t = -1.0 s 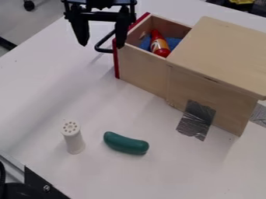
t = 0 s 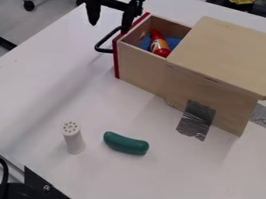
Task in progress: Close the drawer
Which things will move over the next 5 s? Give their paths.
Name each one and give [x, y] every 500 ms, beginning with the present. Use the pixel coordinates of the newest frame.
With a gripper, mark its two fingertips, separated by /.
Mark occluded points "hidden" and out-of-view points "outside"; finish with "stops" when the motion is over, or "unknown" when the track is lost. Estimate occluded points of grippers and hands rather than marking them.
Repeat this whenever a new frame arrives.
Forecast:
wooden drawer with red front and black handle: [159, 56] [159, 56] [159, 56] [159, 56] [159, 56] [163, 58] [171, 61] [177, 63] [179, 64] [199, 71] [204, 73]
black robot gripper: [94, 25]/[124, 33] [81, 11]/[110, 18] [73, 7]/[103, 13] [81, 21]/[108, 26] [91, 28]/[118, 33] [100, 29]/[127, 35] [108, 30]/[135, 37] [115, 31]/[142, 38] [116, 32]/[143, 39] [134, 37]/[162, 45] [137, 42]/[165, 49]

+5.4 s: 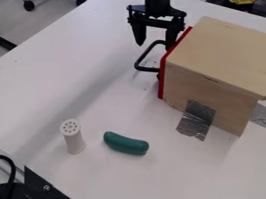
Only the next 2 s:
wooden drawer with red front and black handle: [207, 75] [213, 77] stops
black robot gripper: [140, 46]/[168, 51] [144, 52]/[172, 55] [142, 54]/[171, 57] [121, 42]/[151, 49] [104, 39]/[134, 47]

